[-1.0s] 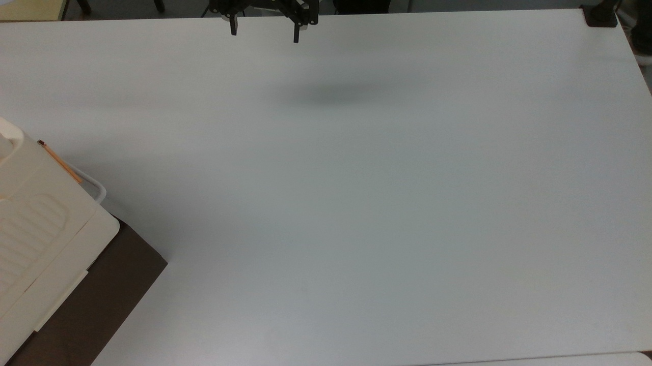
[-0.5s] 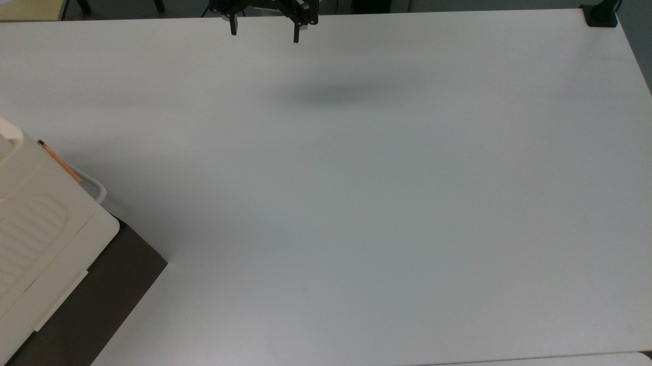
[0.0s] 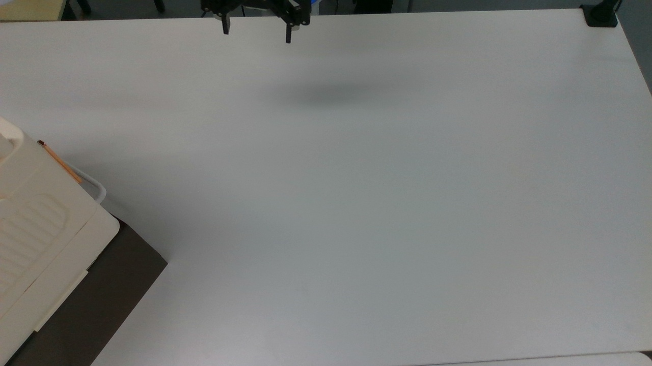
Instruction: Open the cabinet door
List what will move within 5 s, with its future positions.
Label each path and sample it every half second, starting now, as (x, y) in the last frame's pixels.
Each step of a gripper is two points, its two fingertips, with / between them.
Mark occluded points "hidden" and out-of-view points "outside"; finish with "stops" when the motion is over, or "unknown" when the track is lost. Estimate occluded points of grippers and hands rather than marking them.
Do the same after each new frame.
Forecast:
cream cabinet door with copper handle: (57, 161) (57, 161) (57, 161) (57, 161) (57, 161) (57, 161) (57, 161) (56, 163) (57, 162) (52, 138) (50, 143)
gripper: (232, 31)/(288, 39) (152, 51)/(208, 68) (75, 79)/(127, 104) (30, 86)/(89, 115) (25, 118)/(79, 148) (29, 133)/(72, 159) (37, 151)/(73, 173) (44, 159)/(58, 168) (51, 160)/(59, 165) (79, 128)/(91, 135) (149, 105)/(200, 129)

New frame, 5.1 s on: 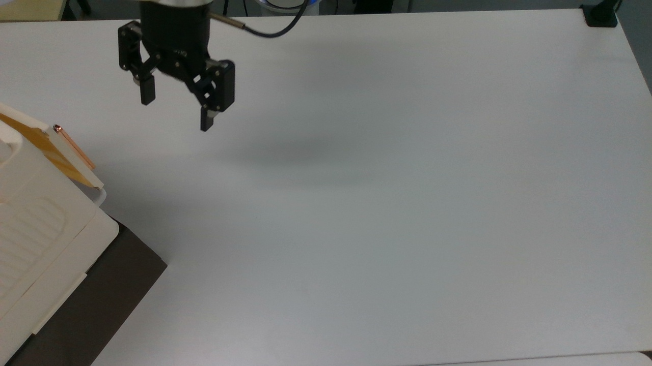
cream cabinet door with copper handle: (50, 143) (51, 141) (51, 140) (52, 139) (52, 138) (53, 131) (57, 83) (53, 53) (34, 30) (15, 22) (8, 18)
gripper: (152, 102)/(205, 127) (138, 99)/(200, 123) (82, 97)/(149, 120) (36, 120)/(102, 145) (4, 119)/(68, 147) (6, 119)/(72, 148) (38, 88)/(103, 116) (75, 48)/(135, 71) (64, 12)/(120, 36) (135, 38)/(192, 50) (217, 48)/(276, 53)

